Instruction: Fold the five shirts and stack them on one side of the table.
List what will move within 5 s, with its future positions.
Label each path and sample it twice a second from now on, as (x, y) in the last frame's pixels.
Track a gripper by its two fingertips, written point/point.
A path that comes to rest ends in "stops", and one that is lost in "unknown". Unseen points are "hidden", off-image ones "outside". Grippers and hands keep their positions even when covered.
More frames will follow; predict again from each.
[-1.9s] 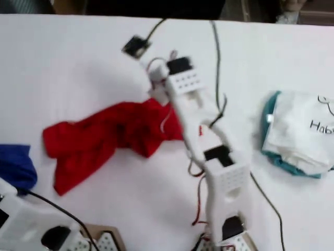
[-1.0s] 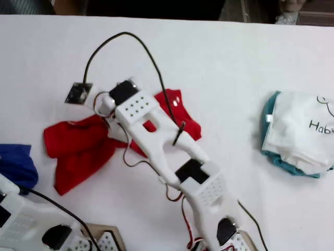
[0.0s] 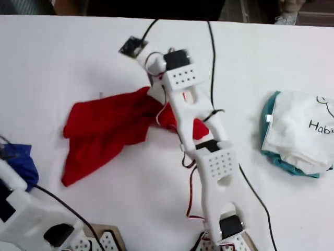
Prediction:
red shirt: (126, 129) (131, 133) (137, 137) (142, 141) (144, 141) (145, 142) (145, 143) (145, 143) (145, 144) (144, 144) (138, 147)
left gripper: outside outside outside (97, 118)/(85, 118) (115, 117)/(101, 116) (133, 117)/(118, 115) (137, 119)/(124, 117) (136, 122)/(128, 120) (129, 128)/(124, 127) (115, 137)/(112, 136) (82, 142)/(79, 142)
right gripper: (160, 102)/(163, 99) (167, 120)/(171, 117) (175, 137)/(179, 134) (183, 155)/(186, 152) (198, 155)/(201, 153) (213, 156)/(217, 154) (216, 159)/(220, 156) (216, 162)/(220, 159) (216, 163)/(220, 161) (216, 163)/(220, 161) (208, 166)/(211, 163)

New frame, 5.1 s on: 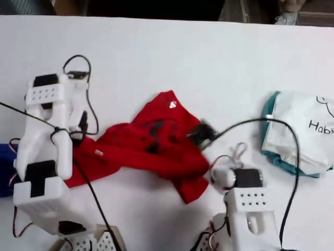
red shirt: (137, 147) (134, 146) (131, 143) (122, 137) stops
left gripper: (76, 143)/(73, 142) (54, 135)/(51, 135) (54, 134)/(51, 135) (54, 131)/(50, 132) (52, 128)/(48, 128) stops
right gripper: (206, 167)/(209, 164) (185, 174)/(187, 170) (178, 156)/(182, 153) (180, 114)/(188, 109) (186, 126)/(197, 118) (181, 139)/(193, 131) (175, 114)/(188, 105) (173, 104)/(186, 96) (177, 120)/(189, 112) (173, 129)/(185, 121) (178, 126)/(189, 119)

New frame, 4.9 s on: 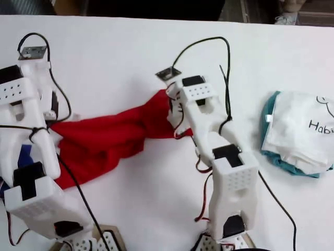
red shirt: (120, 138) (120, 138) (120, 138) (127, 133) (137, 124) (148, 116) (162, 114) (176, 114) (191, 114) (183, 143) (176, 167)
left gripper: (52, 128)/(48, 128) (52, 128)/(48, 128) (52, 128)/(48, 128) (51, 118)/(47, 118) (50, 102)/(46, 102) (49, 86)/(44, 85) (44, 82)/(39, 82) (38, 82)/(33, 81) (32, 81)/(27, 81) (21, 107)/(16, 107) (13, 125)/(8, 126)
right gripper: (178, 127)/(189, 119) (178, 125)/(186, 120) (180, 125)/(185, 121) (196, 112)/(200, 109) (221, 90)/(226, 88) (246, 69)/(251, 66) (268, 62)/(274, 61) (290, 60)/(297, 59) (312, 58)/(320, 58) (314, 93)/(321, 94) (316, 120)/(323, 121)

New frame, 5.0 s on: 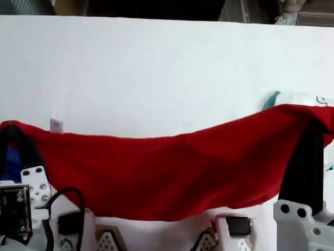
red shirt: (176, 167) (186, 176) (175, 174) (176, 157) (176, 146) stops
left gripper: (13, 125)/(8, 126) (13, 130)/(8, 131) (14, 123)/(8, 123) (45, 99)/(30, 99) (71, 81)/(51, 80) (119, 99)/(102, 92) (134, 114)/(120, 106) (137, 125)/(123, 116) (136, 127)/(124, 119) (135, 127)/(125, 120) (134, 126)/(126, 120)
right gripper: (316, 120)/(323, 121) (321, 156)/(329, 158) (308, 135)/(318, 136) (256, 86)/(263, 85) (223, 57)/(228, 53) stops

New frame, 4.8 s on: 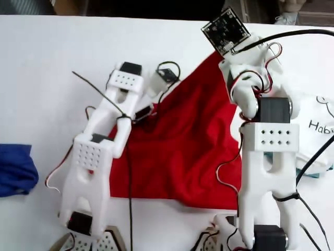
red shirt: (176, 146) (176, 146) (176, 146) (176, 146) (176, 146) (176, 146) (175, 144) (174, 141) (172, 139) (171, 140) (170, 141)
left gripper: (134, 127)/(126, 120) (134, 126)/(127, 121) (133, 125)/(128, 121) (129, 124)/(120, 118) (129, 123)/(117, 115) (129, 124)/(121, 118) (122, 123)/(116, 119) (114, 123)/(108, 119) (107, 122)/(103, 120) (110, 123)/(106, 120) (114, 123)/(110, 120)
right gripper: (222, 56)/(227, 53) (222, 56)/(227, 53) (222, 56)/(227, 53) (222, 56)/(227, 53) (222, 56)/(227, 53) (222, 56)/(227, 53) (224, 57)/(229, 54) (226, 58)/(231, 54) (227, 59)/(231, 55) (223, 61)/(227, 58) (219, 63)/(223, 60)

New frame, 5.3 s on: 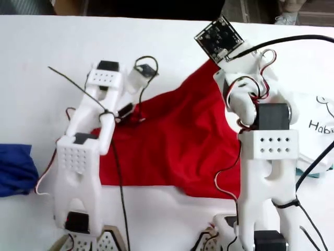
red shirt: (169, 141) (168, 132) (173, 116) (178, 109) (177, 110) (170, 114) (163, 117) (151, 111) (153, 123) (158, 131) (159, 131)
left gripper: (116, 123)/(112, 120) (102, 95)/(98, 93) (71, 93)/(66, 90) (55, 94)/(51, 91) (53, 93)/(49, 90) (53, 88)/(49, 85) (53, 83)/(49, 80) (64, 80)/(60, 77) (76, 100)/(72, 97) (80, 118)/(75, 115) (84, 131)/(77, 127)
right gripper: (216, 64)/(221, 61) (227, 43)/(232, 40) (262, 24)/(268, 22) (278, 25)/(287, 24) (273, 27)/(283, 25) (262, 20)/(271, 18) (251, 14)/(258, 11) (214, 30)/(219, 26) (220, 52)/(224, 49) (231, 83)/(237, 79) (228, 103)/(236, 97)

